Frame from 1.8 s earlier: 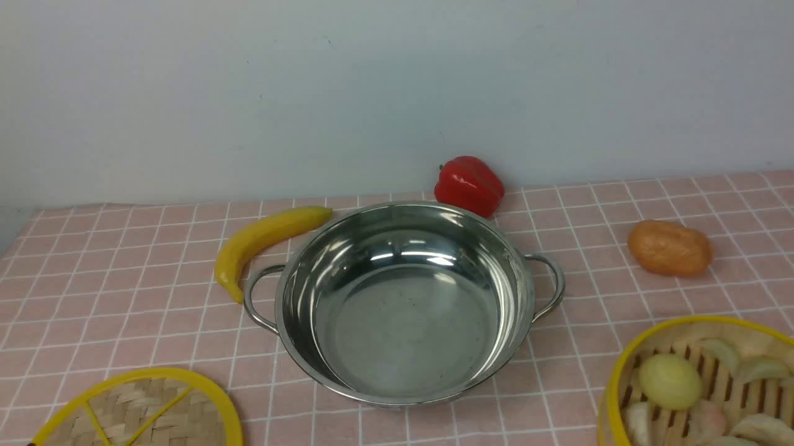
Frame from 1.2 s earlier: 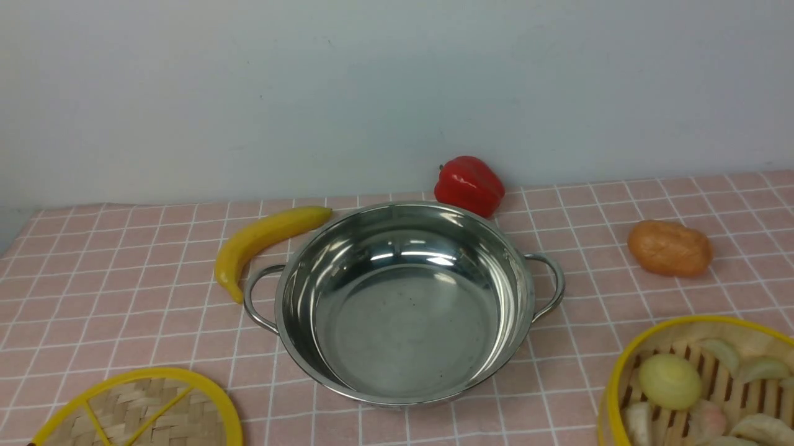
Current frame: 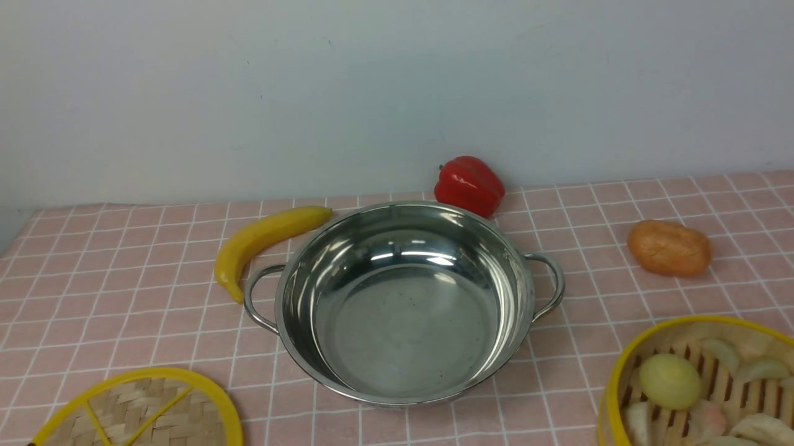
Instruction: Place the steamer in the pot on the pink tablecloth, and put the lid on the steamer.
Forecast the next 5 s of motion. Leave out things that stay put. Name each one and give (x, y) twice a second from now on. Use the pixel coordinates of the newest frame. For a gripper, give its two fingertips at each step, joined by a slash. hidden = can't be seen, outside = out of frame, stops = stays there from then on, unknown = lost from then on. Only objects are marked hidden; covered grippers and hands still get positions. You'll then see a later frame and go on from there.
yellow-rimmed bamboo steamer with dumplings: (712, 411) (712, 411) (712, 411) (710, 411) (701, 363) (598, 292) (432, 253) (401, 278) (404, 293) stops
robot's right gripper: outside outside outside outside outside (607, 356)/(613, 346) (410, 308)/(411, 297) (405, 361)/(406, 352) (399, 370)/(403, 350) (387, 224)/(393, 216) (306, 105)/(307, 105)

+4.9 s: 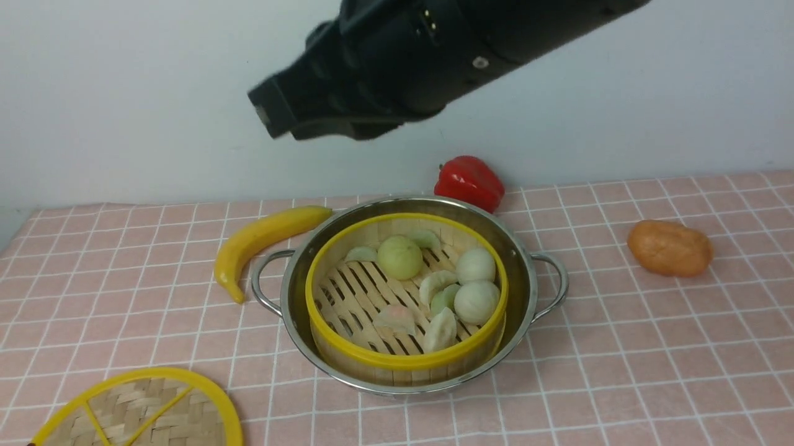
robot's left gripper: outside outside outside outside outside outside outside/(2, 392) (65, 337)/(101, 346) (58, 410)/(92, 408) outside/(125, 442) outside
robot's right gripper: (310, 117)/(310, 116) (599, 292)/(601, 290) outside outside outside outside stops

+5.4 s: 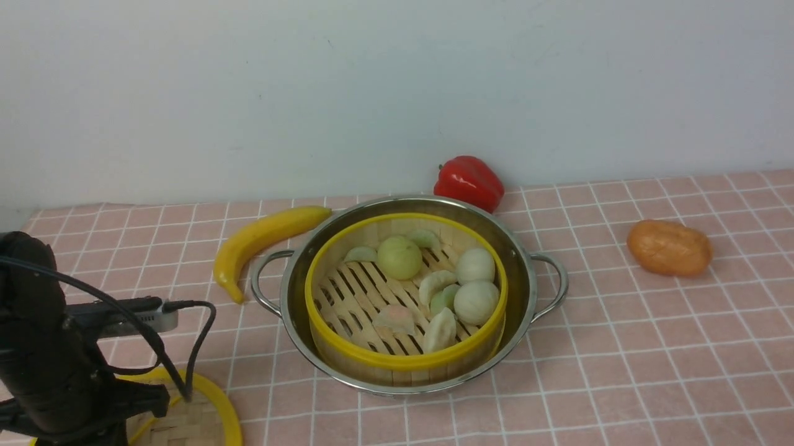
yellow-rimmed woven bamboo lid: (131, 445) (115, 263) (354, 247) (411, 201) (371, 258) (392, 259) (395, 269) (403, 276) (409, 278) (412, 258) (419, 244)
robot's left gripper: outside (88, 252)/(102, 256) (326, 219)/(331, 231) (389, 177)/(397, 187) (349, 228)/(359, 238) (375, 229)/(382, 240) (376, 236)/(382, 246) (386, 234)/(392, 245) (401, 248)/(405, 259) (404, 214)/(410, 224) (402, 212)/(410, 222)

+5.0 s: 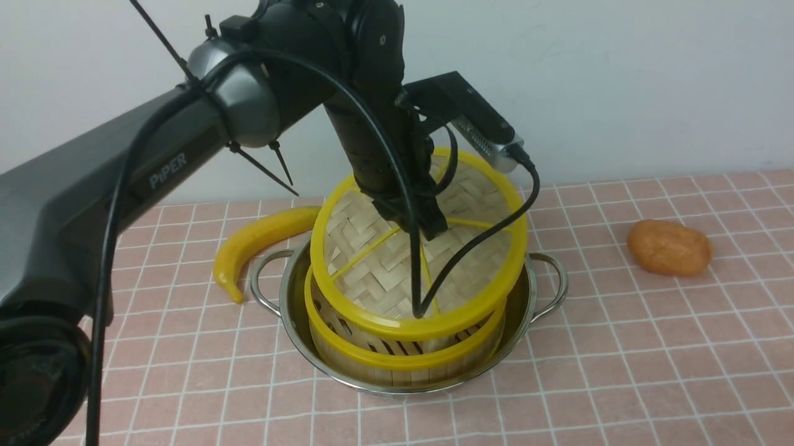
yellow-rimmed woven bamboo lid: (419, 244) (409, 248) (404, 261) (401, 272) (401, 279) (405, 284) (408, 281) stops
robot's left gripper: (405, 211)/(412, 221) (398, 218)/(406, 228) (389, 222)/(397, 232) (389, 239)/(396, 249) (393, 236)/(399, 246) (398, 247)/(404, 257) (400, 242)/(405, 252) (408, 244)/(413, 255) (392, 225)/(405, 250) (391, 234)/(402, 249) (363, 190)/(389, 226)

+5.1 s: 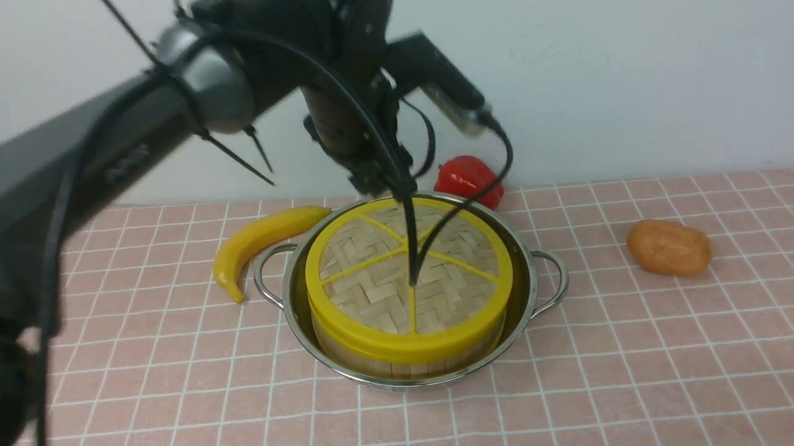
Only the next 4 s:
robot's left gripper: (351, 152)/(378, 185) (331, 45)/(331, 45) (295, 60)/(296, 61) (106, 253)/(109, 254) outside outside stops

